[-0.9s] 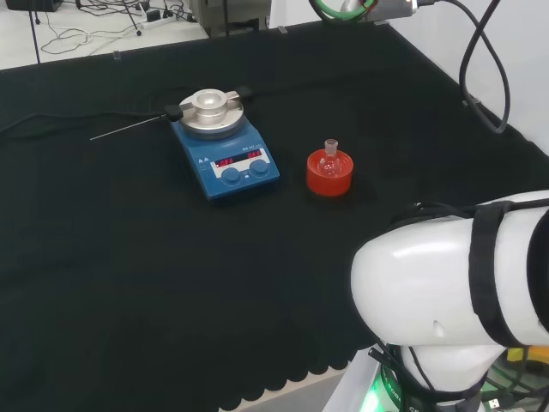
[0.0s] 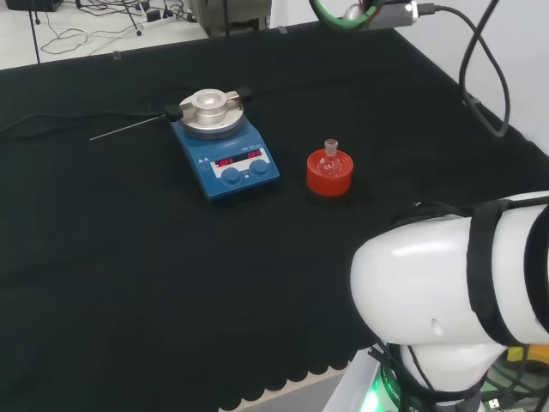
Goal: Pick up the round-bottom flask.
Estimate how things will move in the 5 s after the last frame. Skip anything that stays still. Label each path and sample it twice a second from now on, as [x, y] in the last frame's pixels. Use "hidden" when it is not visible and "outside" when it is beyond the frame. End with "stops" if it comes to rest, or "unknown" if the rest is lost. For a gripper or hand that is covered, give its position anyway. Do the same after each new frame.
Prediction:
robot's hand: outside outside [328, 22] [340, 76] [341, 109] [338, 100] [334, 134] [335, 132] [333, 140] [331, 142] [329, 145]

